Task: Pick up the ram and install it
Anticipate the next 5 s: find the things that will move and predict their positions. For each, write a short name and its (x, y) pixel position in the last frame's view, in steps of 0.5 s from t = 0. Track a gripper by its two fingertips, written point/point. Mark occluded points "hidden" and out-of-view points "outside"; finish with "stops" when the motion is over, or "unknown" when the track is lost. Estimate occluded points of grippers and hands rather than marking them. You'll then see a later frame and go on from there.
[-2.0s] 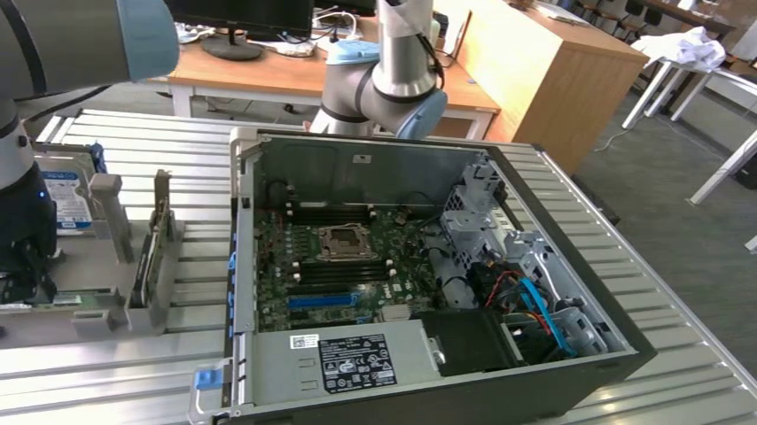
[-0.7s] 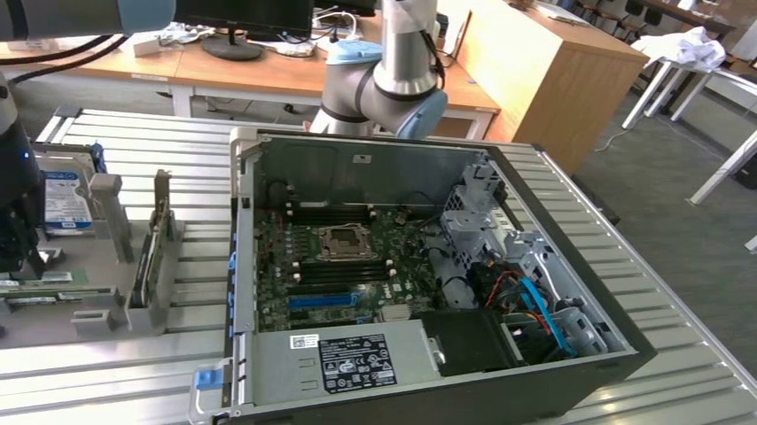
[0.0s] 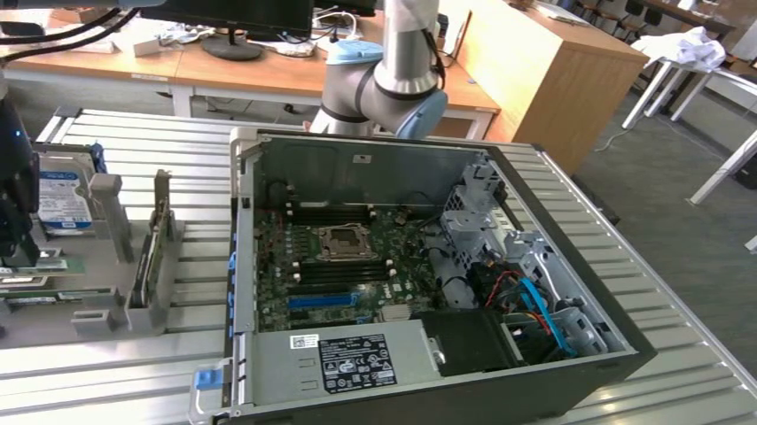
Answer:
green RAM stick: (20, 267) (18, 256) (16, 247) (14, 238) (12, 229) (10, 220) (9, 210) (7, 200) (6, 194) stops
gripper: (26, 260)/(25, 261) (21, 250)/(21, 251) (17, 240)/(16, 241) (13, 230)/(12, 232) (8, 220)/(7, 221) (3, 209)/(3, 211) outside outside stops

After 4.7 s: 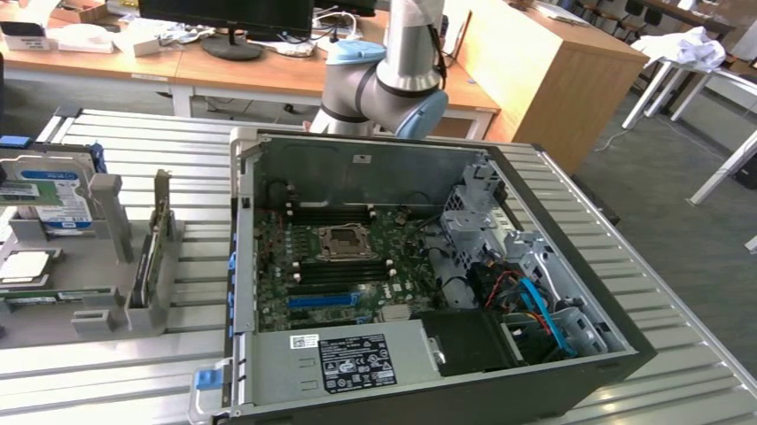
green RAM stick: (6, 194) (8, 194) (11, 194) (15, 194) (22, 194) (32, 194) (43, 194) (56, 194) (69, 194) (83, 194) (96, 194)
gripper: outside (1, 184)/outside (15, 185)/(14, 186) (31, 185)/(30, 186) (45, 185)/(44, 187) (59, 186)/(59, 187) (73, 186)/(73, 187) (88, 186)/(88, 188) (103, 186)/(102, 188) (117, 187)/(117, 188) (129, 187)/(129, 188)

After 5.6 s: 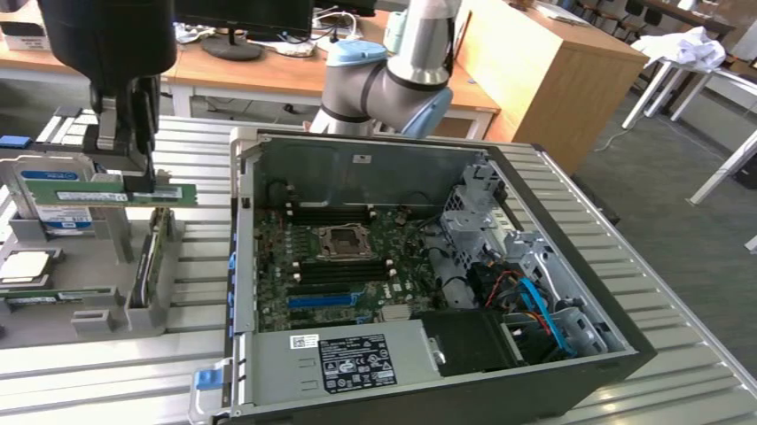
green RAM stick: (112, 194) (127, 194) (141, 194) (156, 195) (175, 195) (190, 195) (207, 196) (224, 196) (238, 196) (253, 196) (266, 196)
gripper: (145, 187)/(144, 189) (157, 188)/(157, 189) (172, 188)/(172, 189) (188, 188)/(187, 189) (203, 188)/(202, 190) (217, 189)/(217, 190) (233, 189)/(233, 190) (248, 189)/(248, 191) (263, 190)/(263, 191) (278, 190)/(278, 191) (293, 190)/(293, 191)

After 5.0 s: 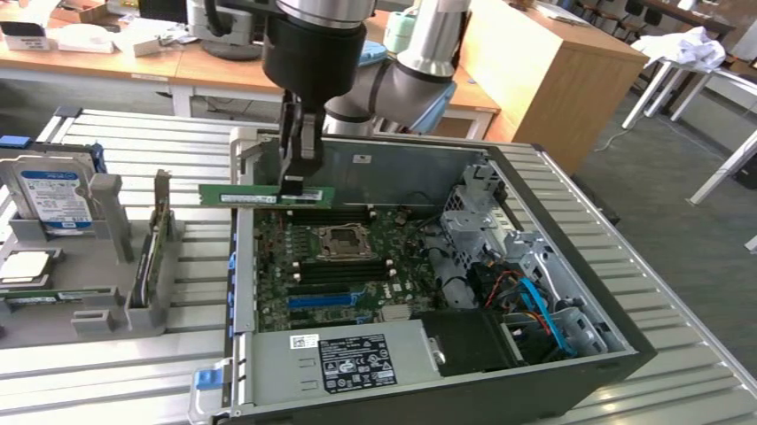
green RAM stick: (266, 196) (283, 197) (298, 197) (312, 197) (324, 197) (336, 197) (348, 198) (360, 198) (370, 199) stops
gripper: (293, 190)/(293, 191) (307, 191)/(307, 192) (322, 191)/(322, 192) (336, 191)/(337, 192) (350, 191)/(350, 193) (362, 192)/(362, 193) (375, 192)/(375, 193) (388, 192)/(388, 193) (391, 192)/(391, 193) (390, 194)/(391, 195) (390, 199)/(390, 200)

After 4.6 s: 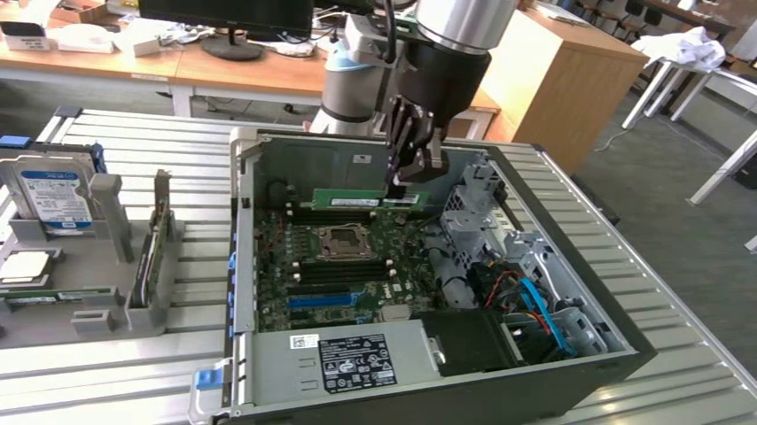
gripper: (390, 195)/(391, 196) (390, 199)/(390, 200) (389, 201)/(390, 202) (388, 200)/(389, 201) (386, 197)/(386, 199) (383, 192)/(383, 193) (381, 187)/(381, 188) stops

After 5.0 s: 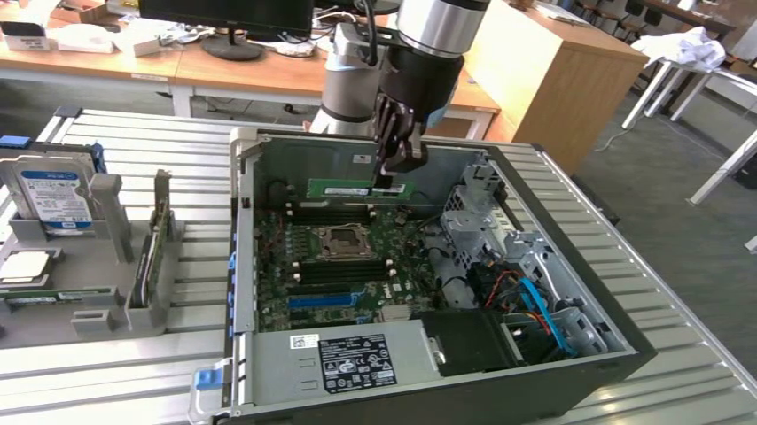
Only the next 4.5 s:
green RAM stick: (360, 189) (360, 192) (358, 195) (358, 200) (357, 204) (356, 207) (355, 211) (354, 215) (353, 218) (353, 221)
gripper: (379, 184)/(379, 185) (378, 187)/(378, 188) (377, 190)/(377, 191) (376, 195)/(376, 196) (375, 199)/(375, 200) (374, 203)/(374, 204) (373, 207)/(373, 208) (372, 210)/(372, 211) (371, 213)/(371, 214) (370, 216)/(370, 217)

